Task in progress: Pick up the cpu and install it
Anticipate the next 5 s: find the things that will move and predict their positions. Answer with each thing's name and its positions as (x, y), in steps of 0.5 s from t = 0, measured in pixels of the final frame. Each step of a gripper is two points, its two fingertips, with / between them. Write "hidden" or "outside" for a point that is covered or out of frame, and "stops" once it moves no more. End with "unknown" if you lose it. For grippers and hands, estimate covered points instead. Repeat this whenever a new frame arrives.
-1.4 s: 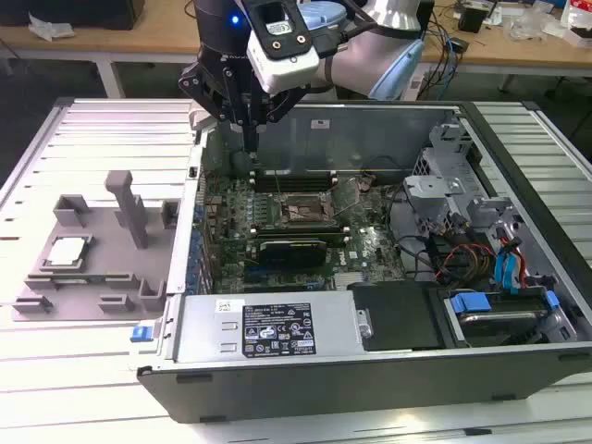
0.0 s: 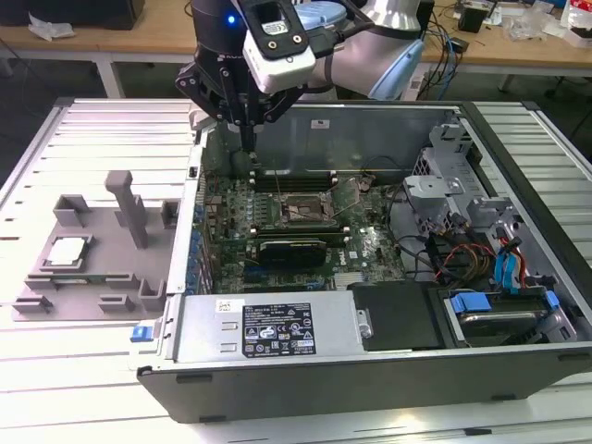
gripper: (252, 152)/(251, 152) (245, 152)/(244, 152) (236, 152)/(235, 152) (229, 152)/(229, 152) (225, 152)/(224, 152) (219, 152)/(218, 152) (213, 152)/(212, 152) (206, 151)/(205, 151) (198, 151)/(198, 151) (191, 150)/(191, 150) (185, 150)/(185, 150)

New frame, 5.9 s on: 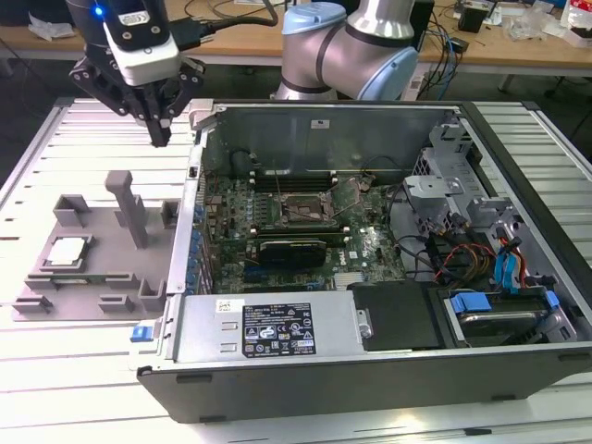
gripper: (166, 148)/(165, 148) (154, 148)/(154, 148) (149, 148)/(149, 148) (142, 148)/(141, 148) (131, 147)/(130, 147) (118, 147)/(117, 147) (105, 148)/(104, 148) (91, 149)/(90, 149) (80, 152)/(79, 152) (70, 156)/(70, 156) (65, 160)/(64, 160)

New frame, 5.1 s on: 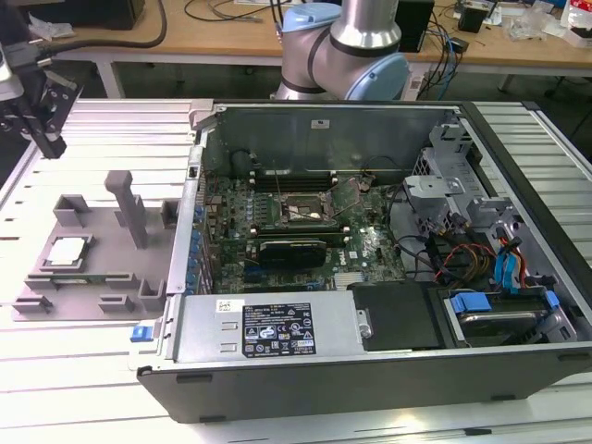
gripper: (63, 161)/(63, 161) (58, 164)/(58, 164) (56, 169)/(56, 169) (58, 174)/(58, 174) (61, 180)/(61, 180) (63, 185)/(63, 185) (64, 186)/(63, 186) (64, 187)/(63, 187) (63, 187)/(62, 187) (59, 187)/(59, 187) (55, 189)/(55, 189)

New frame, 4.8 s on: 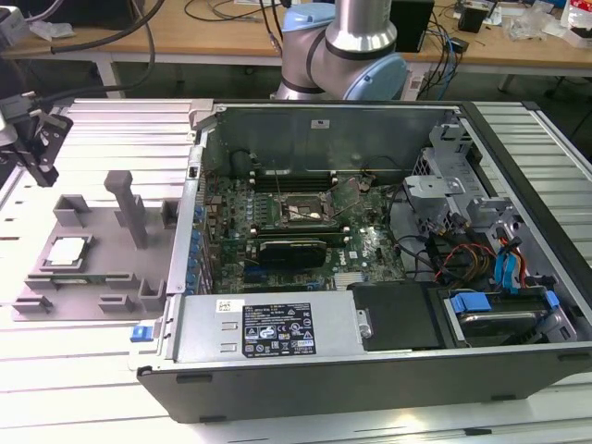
gripper: (56, 188)/(56, 188) (54, 190)/(54, 190) (51, 191)/(51, 191) (48, 192)/(47, 192) (46, 193)/(46, 193) (45, 195)/(45, 195) (44, 197)/(43, 197) (43, 198)/(42, 198) (42, 201)/(41, 201) (42, 204)/(41, 204) (42, 207)/(41, 207)

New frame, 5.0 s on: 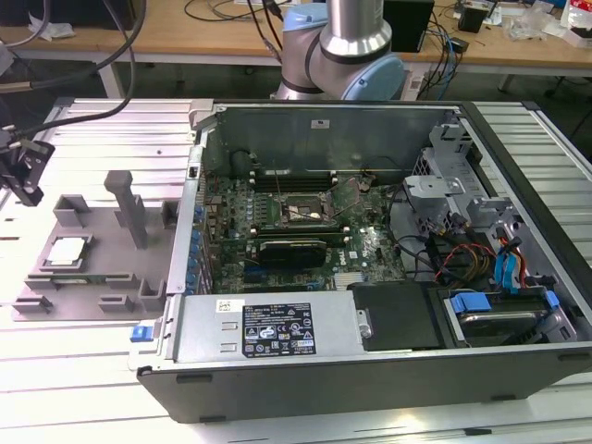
gripper: (42, 207)/(41, 207) (42, 209)/(42, 209) (43, 211)/(43, 211) (44, 214)/(44, 214) (47, 219)/(46, 219) (48, 221)/(48, 221) (49, 222)/(48, 222) (50, 224)/(49, 224) (53, 231)/(53, 231) (56, 237)/(55, 237) (61, 240)/(60, 240)

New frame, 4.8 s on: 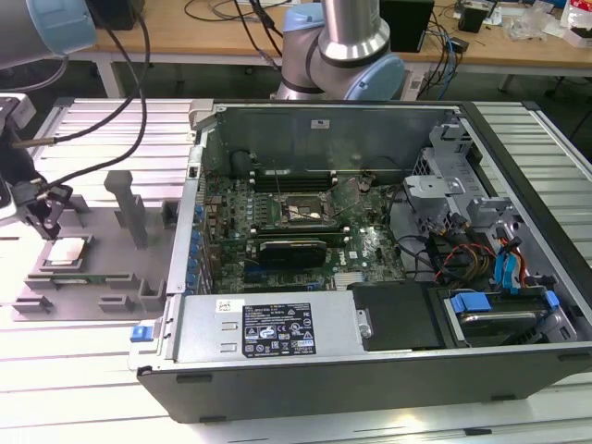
gripper: (59, 239)/(59, 239) (62, 242)/(62, 242) (65, 244)/(65, 244) (66, 246)/(66, 246) (67, 247)/(67, 247) (68, 247)/(66, 247) (81, 246)/(51, 246) (86, 249)/(52, 250) (88, 252)/(54, 252) stops

